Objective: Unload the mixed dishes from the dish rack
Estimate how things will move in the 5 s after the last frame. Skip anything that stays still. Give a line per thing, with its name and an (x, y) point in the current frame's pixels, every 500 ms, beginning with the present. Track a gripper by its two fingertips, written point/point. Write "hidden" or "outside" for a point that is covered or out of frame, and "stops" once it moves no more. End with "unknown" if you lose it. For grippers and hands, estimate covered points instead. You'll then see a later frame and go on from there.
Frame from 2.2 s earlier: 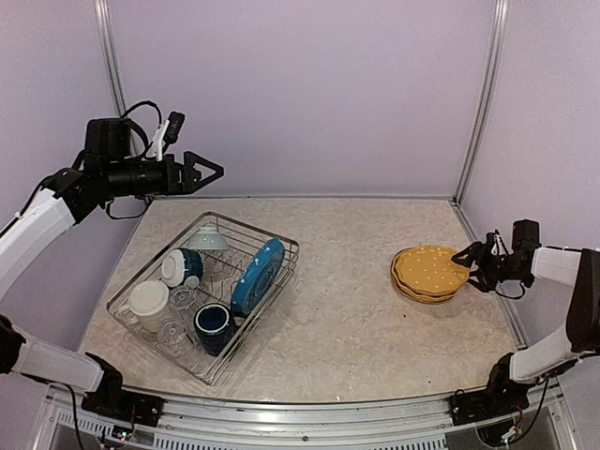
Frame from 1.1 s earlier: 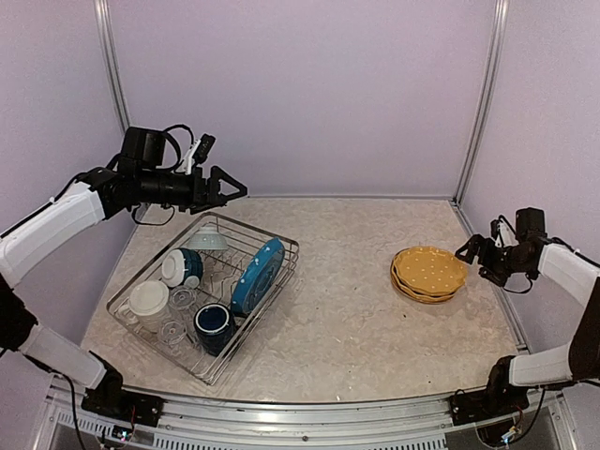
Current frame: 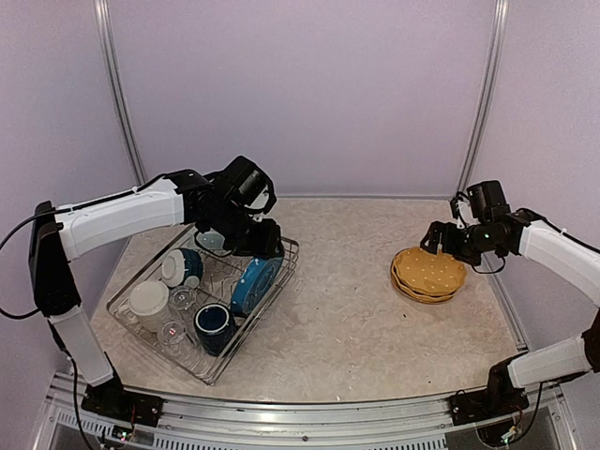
blue polka-dot plate: (258, 276) (258, 276) (258, 276) (257, 274) (251, 265) (233, 234) (259, 217) (276, 211) (282, 211) (279, 215) (295, 221)
robot's left gripper: (263, 254)/(282, 255) (262, 252)/(279, 257) (263, 258)/(276, 263) (268, 259)/(275, 262) (264, 253)/(271, 256) (243, 223)/(250, 223) (243, 189)/(248, 195) (287, 223)/(290, 232) (293, 229)/(296, 238) (293, 231)/(295, 239) (292, 216)/(303, 253)
robot's right gripper: (421, 244)/(452, 254) (419, 244)/(450, 254) (418, 244)/(449, 254) (417, 244)/(449, 254) (413, 244)/(445, 253) (409, 240)/(441, 249) (391, 225)/(419, 238) (342, 192)/(361, 211) (301, 199)/(310, 214) (301, 207)/(304, 217) (305, 213)/(308, 219)

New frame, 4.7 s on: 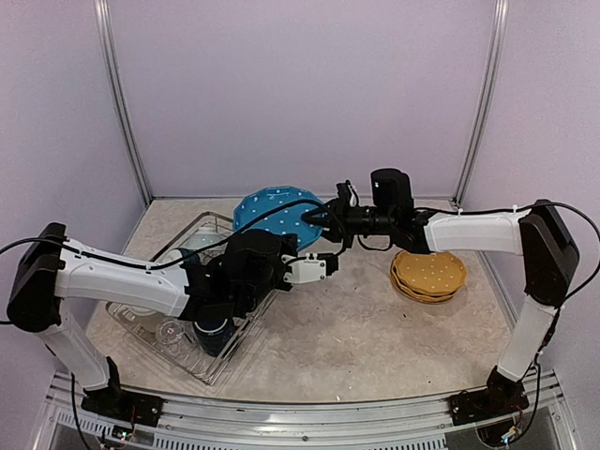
blue polka-dot plate: (278, 219) (307, 222) (422, 226) (431, 248) (432, 259) stops
robot's left gripper: (294, 235)/(295, 246) (283, 207)/(305, 257) (226, 168)/(261, 192) (228, 176)/(263, 198) (230, 178)/(265, 200) (231, 177)/(266, 201) (232, 178)/(267, 202) (232, 178)/(267, 203) (220, 174)/(256, 190) (199, 207)/(231, 203) (199, 276)/(229, 274)
robot's right gripper: (303, 218)/(305, 224) (330, 218)/(332, 223) (439, 223)/(442, 228) (458, 252)/(462, 257) (452, 256)/(455, 262) (453, 263)/(455, 269) (451, 261)/(458, 276) (454, 263)/(469, 282) (457, 257)/(479, 277) (453, 247)/(476, 263) (450, 244)/(474, 258)

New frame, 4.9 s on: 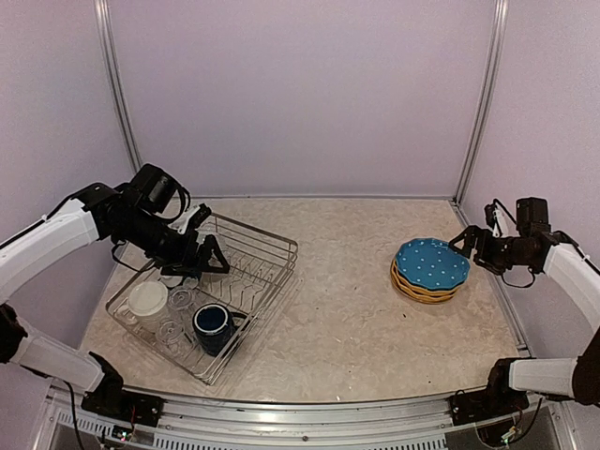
dark blue mug: (216, 329) (216, 329) (216, 329) (216, 329) (215, 329) (215, 323) (218, 290) (233, 232) (275, 213) (312, 220) (327, 227)
robot's left gripper: (199, 273)/(228, 270) (202, 300)/(234, 309) (198, 311)/(231, 324) (201, 320)/(234, 334) (202, 320)/(233, 335) (198, 309)/(231, 323) (196, 279)/(228, 293) (209, 219)/(235, 214) (272, 212)/(285, 191) (305, 230)/(311, 202) (322, 232)/(323, 204)
robot's right gripper: (450, 244)/(474, 258) (450, 243)/(474, 257) (452, 241)/(476, 255) (452, 242)/(476, 256) (453, 240)/(478, 254) (453, 236)/(477, 250) (446, 235)/(470, 250) (416, 234)/(440, 247) (345, 221)/(362, 231) (326, 212)/(333, 217) (331, 218)/(331, 218)

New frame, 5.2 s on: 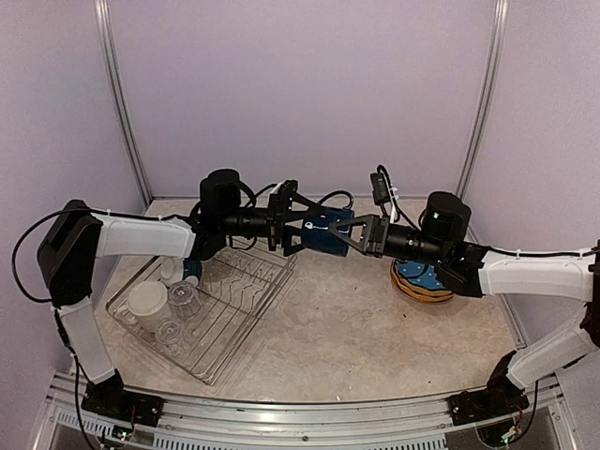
dark blue mug: (327, 228) (365, 263) (403, 306) (431, 323) (442, 331) stops
robot's left gripper: (318, 239)/(322, 211) (279, 219)/(292, 195) (270, 132)/(279, 95) (270, 104)/(274, 58) (249, 91)/(254, 46) (240, 110)/(253, 72) (182, 252)/(216, 234) (154, 305)/(196, 291) (145, 329)/(187, 317) (154, 340)/(192, 330) (159, 339)/(195, 333)
robot's right gripper: (332, 226)/(333, 227) (358, 261)/(359, 261) (397, 313)/(399, 313) (424, 334)/(426, 333) (420, 327)/(434, 325) (410, 317)/(443, 313) (408, 283)/(447, 279) (395, 272)/(433, 264) (393, 273)/(432, 265) (389, 276)/(427, 267) (388, 276)/(426, 268)

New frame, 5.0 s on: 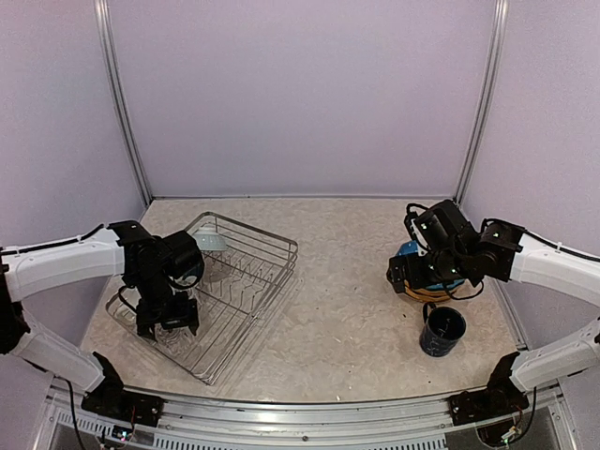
clear drinking glass: (174, 339) (174, 329) (192, 301) (258, 243) (299, 240) (312, 242) (319, 245) (348, 264) (388, 299) (405, 312) (408, 313)
robot's left gripper: (160, 339)/(195, 333) (161, 331)/(190, 329) (185, 297)/(212, 293) (243, 236)/(260, 223) (288, 245)/(297, 224) (308, 249)/(313, 226) (311, 248)/(316, 221) (253, 238)/(274, 213) (173, 229)/(195, 201) (171, 275)/(202, 252) (167, 298)/(204, 283)
robot's right gripper: (388, 276)/(426, 268) (385, 270)/(423, 263) (373, 254)/(410, 252) (351, 248)/(385, 248) (353, 236)/(371, 246) (325, 234)/(327, 240) (324, 234)/(324, 234) (337, 260)/(338, 261) (378, 306)/(380, 306) (390, 318)/(399, 316) (381, 313)/(408, 303)

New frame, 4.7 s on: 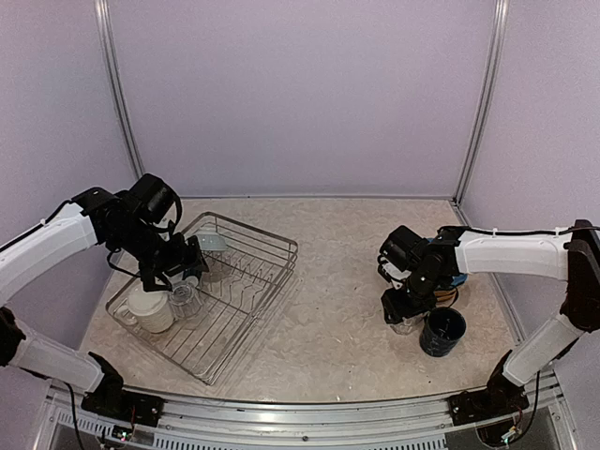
clear drinking glass: (187, 305) (187, 305) (189, 305) (192, 304) (193, 289) (193, 270) (256, 222) (302, 228) (314, 231) (335, 235) (397, 258)
robot's left gripper: (172, 287)/(207, 269) (169, 302)/(207, 287) (173, 302)/(208, 291) (174, 301)/(208, 294) (180, 300)/(208, 294) (183, 271)/(208, 260) (240, 228)/(253, 210) (291, 234)/(299, 215) (301, 234)/(306, 216) (245, 208)/(257, 186) (208, 203)/(229, 194)
robot's right gripper: (387, 320)/(405, 313) (378, 287)/(412, 277) (386, 245)/(423, 237) (387, 244)/(424, 237) (382, 240)/(419, 235) (369, 238)/(404, 238) (334, 234)/(350, 239) (321, 227)/(324, 229) (321, 221)/(321, 222) (332, 230)/(332, 230) (393, 247)/(395, 247)

